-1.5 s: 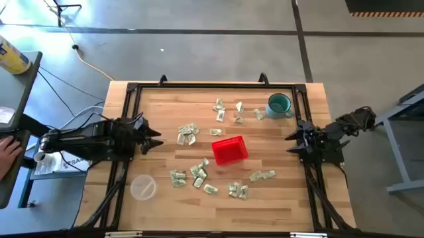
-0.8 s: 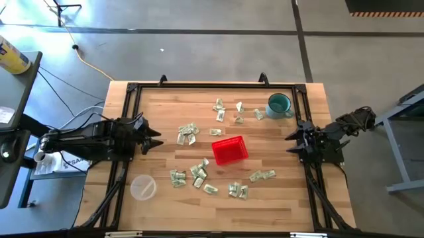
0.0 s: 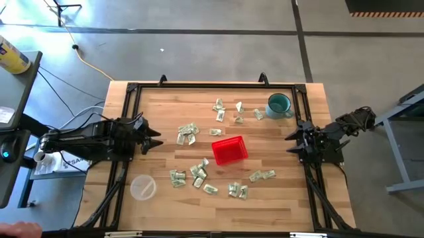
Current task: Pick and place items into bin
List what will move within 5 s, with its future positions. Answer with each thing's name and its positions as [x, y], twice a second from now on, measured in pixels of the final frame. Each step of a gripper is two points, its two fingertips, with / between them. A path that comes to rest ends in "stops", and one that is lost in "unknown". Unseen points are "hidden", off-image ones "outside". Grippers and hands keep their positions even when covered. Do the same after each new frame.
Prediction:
robot's left gripper: [161, 135]/[163, 143] [161, 135]/[163, 143] [162, 122]/[166, 129] [156, 101]/[155, 101] [155, 99]/[154, 100] [158, 104]/[158, 105] [160, 106]/[159, 108] stops
robot's right gripper: [286, 151]/[284, 141] [286, 151]/[284, 141] [284, 145]/[283, 134] [298, 98]/[296, 98] [298, 80]/[304, 74] [261, 68]/[279, 62] [238, 74]/[251, 68] [260, 114]/[271, 106] [247, 115]/[254, 105] [244, 128]/[250, 119] [238, 124]/[241, 113]

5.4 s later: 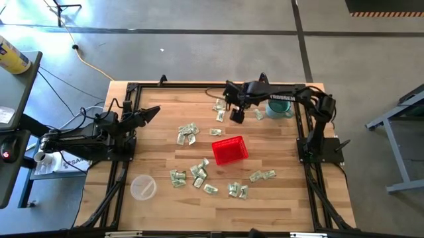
small pale green packet: [258, 114] [258, 114] [258, 114] [258, 114] [259, 115] [266, 118] [255, 126] [227, 135] [229, 144] [235, 151] hidden
robot's left gripper: [160, 107]/[161, 108] [160, 107]/[160, 108] [160, 107]/[160, 107] [160, 107]/[160, 107] [160, 108]/[160, 107] [160, 108]/[160, 107] [160, 108]/[160, 108] [160, 109]/[161, 109] [161, 111]/[163, 112] [162, 113]/[164, 114] [171, 124]/[172, 129]
robot's right gripper: [236, 111]/[241, 101] [248, 110]/[252, 100] [255, 113]/[260, 104] [256, 116]/[261, 108] [258, 120]/[263, 112] [263, 119]/[264, 118] [252, 127]/[252, 127] [220, 130]/[220, 130] [222, 143]/[222, 143] [232, 148]/[234, 143] [241, 147]/[243, 134]

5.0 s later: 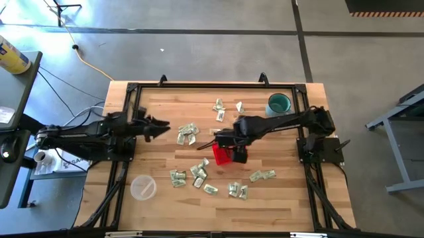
small pale green packet: [191, 139] [191, 139] hidden hidden hidden hidden hidden hidden hidden hidden [230, 154]
robot's left gripper: [171, 124]/[172, 129] [184, 130]/[192, 136] [189, 141]/[198, 149] [187, 140]/[196, 148] [187, 138]/[197, 145] [192, 139]/[201, 147] [189, 139]/[197, 146] [189, 137]/[194, 142] [195, 139]/[195, 139] [221, 139]/[222, 139] [227, 157]/[227, 157]
robot's right gripper: [241, 147]/[243, 134] [261, 140]/[267, 129] [264, 140]/[269, 129] [260, 136]/[264, 125] [256, 131]/[261, 120] [255, 131]/[261, 121] [255, 132]/[261, 123] [253, 132]/[259, 122] [253, 132]/[259, 123] [259, 137]/[267, 128] [271, 153]/[281, 145]

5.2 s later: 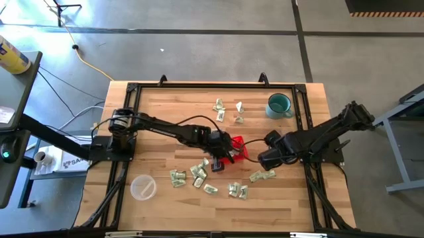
small pale green packet: [269, 175] hidden hidden hidden hidden [241, 152] hidden hidden [231, 158] stops
robot's left gripper: [227, 154]/[227, 155] [226, 150]/[226, 157] [214, 136]/[216, 145] [204, 135]/[206, 143] [202, 130]/[205, 136] [187, 125]/[190, 131] [176, 134]/[180, 139] [187, 127]/[190, 132] [187, 130]/[190, 135] [189, 136]/[191, 141] [188, 136]/[191, 141]
robot's right gripper: [272, 156]/[282, 149] [270, 164]/[275, 153] [272, 180]/[274, 168] [271, 177]/[272, 167] [272, 173]/[273, 172] [242, 153]/[242, 153] [228, 157]/[232, 152] [239, 157]/[246, 148] [256, 170]/[259, 158] [257, 182]/[256, 170] [257, 179]/[256, 167]

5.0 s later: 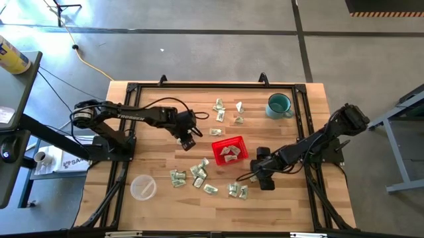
small pale green packet: [256, 176] [256, 176] [256, 175] hidden [229, 149] stops
robot's left gripper: [188, 136]/[191, 141] [188, 136]/[191, 141] [188, 136]/[191, 141] [188, 136]/[191, 141] [186, 141]/[189, 146] [182, 133]/[186, 138] [177, 133]/[182, 137] [177, 138]/[182, 141] [181, 137]/[181, 137] [205, 137]/[205, 137] [224, 151]/[224, 152]
robot's right gripper: [257, 179]/[256, 167] [258, 178]/[258, 166] [258, 175]/[258, 171] [251, 169]/[251, 169] [234, 152]/[234, 151] [238, 154]/[243, 146] [247, 154]/[252, 145] [247, 153]/[252, 145] [250, 155]/[256, 147] [257, 162]/[261, 157] [263, 171]/[267, 167]

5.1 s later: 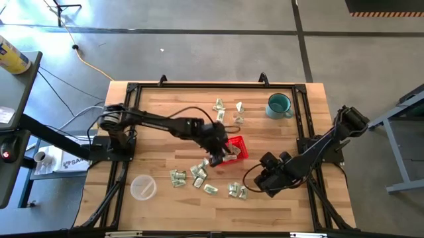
robot's left gripper: [224, 155]/[225, 155] [226, 146]/[228, 152] [229, 135]/[231, 143] [212, 123]/[215, 129] [208, 115]/[211, 119] [191, 109]/[196, 114] [195, 119]/[197, 126] [193, 125]/[195, 132] [196, 127]/[196, 127] [217, 123]/[217, 124] [227, 140]/[227, 146]
robot's right gripper: [264, 171]/[268, 168] [263, 169]/[267, 166] [260, 165]/[265, 162] [258, 158]/[262, 154] [257, 150]/[262, 147] [257, 149]/[262, 146] [256, 149]/[260, 146] [256, 150]/[260, 147] stops

